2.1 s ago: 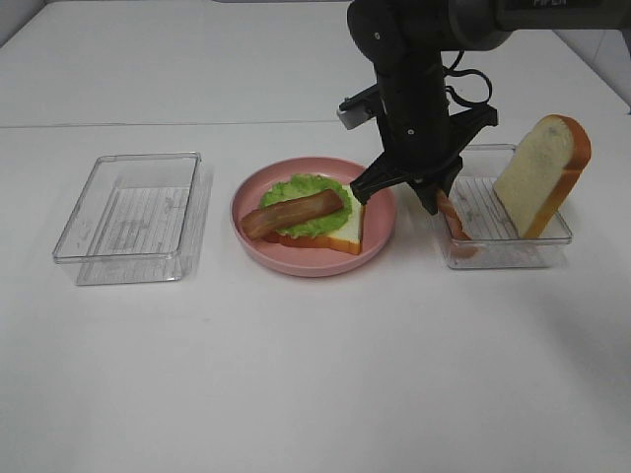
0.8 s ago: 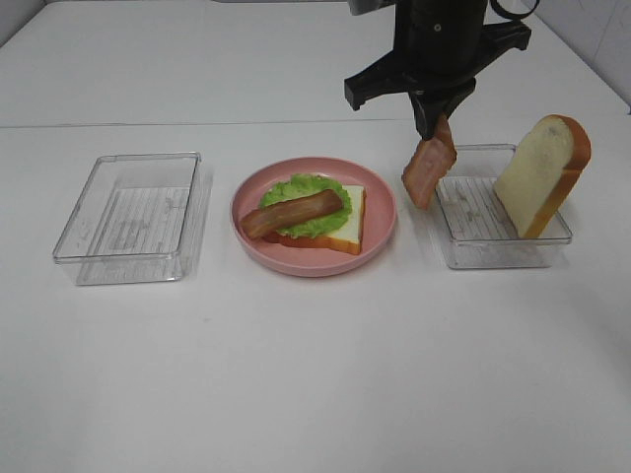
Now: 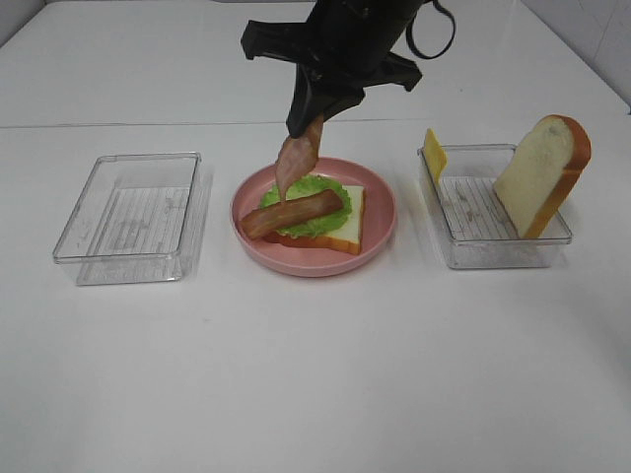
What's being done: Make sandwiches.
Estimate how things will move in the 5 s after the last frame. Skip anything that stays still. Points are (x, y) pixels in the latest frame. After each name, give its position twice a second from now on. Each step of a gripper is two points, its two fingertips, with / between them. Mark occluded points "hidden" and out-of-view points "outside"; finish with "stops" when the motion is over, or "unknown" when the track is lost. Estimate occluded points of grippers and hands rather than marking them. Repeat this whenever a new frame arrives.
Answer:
bacon strip: (298, 157) (271, 160) (275, 167) (284, 178) (301, 182) (316, 206) (323, 217) stops
black robot gripper: (294, 136)/(309, 126) (267, 143)/(281, 137) (274, 149)/(287, 143) (298, 163)/(310, 157) (306, 167)/(319, 160) (306, 168)/(354, 159) (347, 140)/(414, 130) (394, 105)/(462, 100) (406, 113)/(463, 111) (405, 146)/(445, 144) (419, 157)/(441, 153)

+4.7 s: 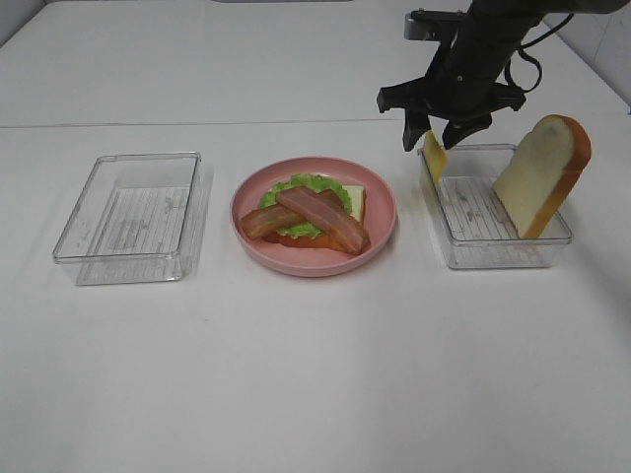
yellow cheese slice: (435, 160) (435, 160) (438, 153) (430, 129) (354, 131) (305, 145) (284, 165) (290, 178) (305, 187) (316, 197) (317, 198)
black robot gripper: (408, 151)/(448, 149) (426, 159)/(438, 154) (434, 146)/(444, 141) (429, 114)/(439, 108) (353, 114)/(364, 108) (304, 129)/(314, 124) (284, 153)/(294, 149) (299, 171)/(309, 166) (317, 173)/(328, 169) (303, 169)/(350, 179) (339, 118)/(408, 116)

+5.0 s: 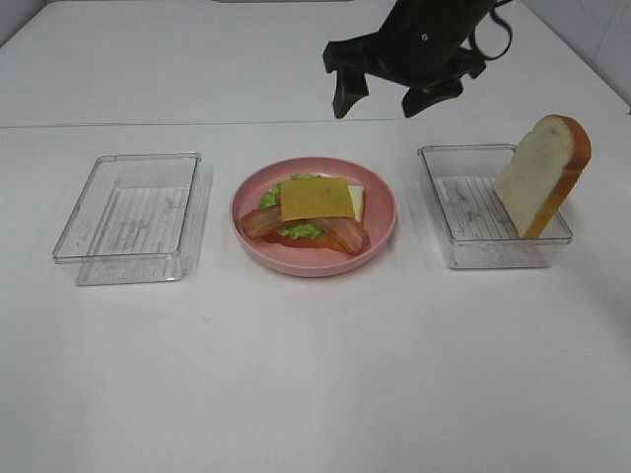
white bread slice: (542, 176) (542, 176) (542, 176) (542, 176) (538, 175) (519, 142) (455, 113) (380, 126) (329, 160) (309, 176) (310, 180)
black robot gripper: (339, 118)/(408, 116) (495, 77)/(575, 75) (558, 108)/(627, 109) (534, 147)/(597, 148) (548, 147)/(571, 139) (532, 112)/(556, 106) (479, 84)/(501, 86) (409, 100)/(432, 109) (355, 138)/(376, 150) (331, 154)/(355, 171) (326, 154)/(358, 180)

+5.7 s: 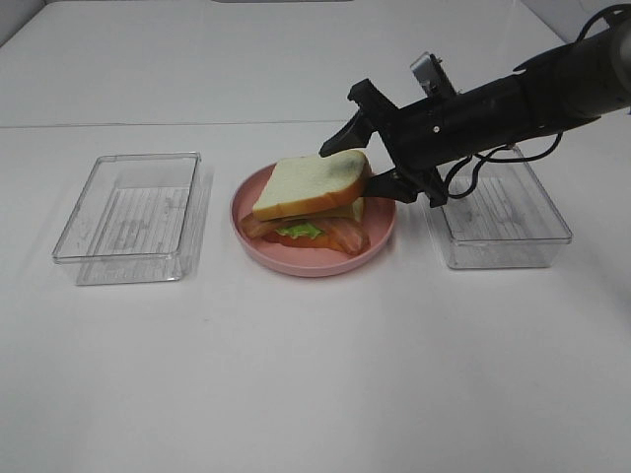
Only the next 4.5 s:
black robot gripper: (320, 155)/(361, 192) (373, 147)/(424, 170) (426, 140)/(487, 149) outside outside outside outside outside outside outside

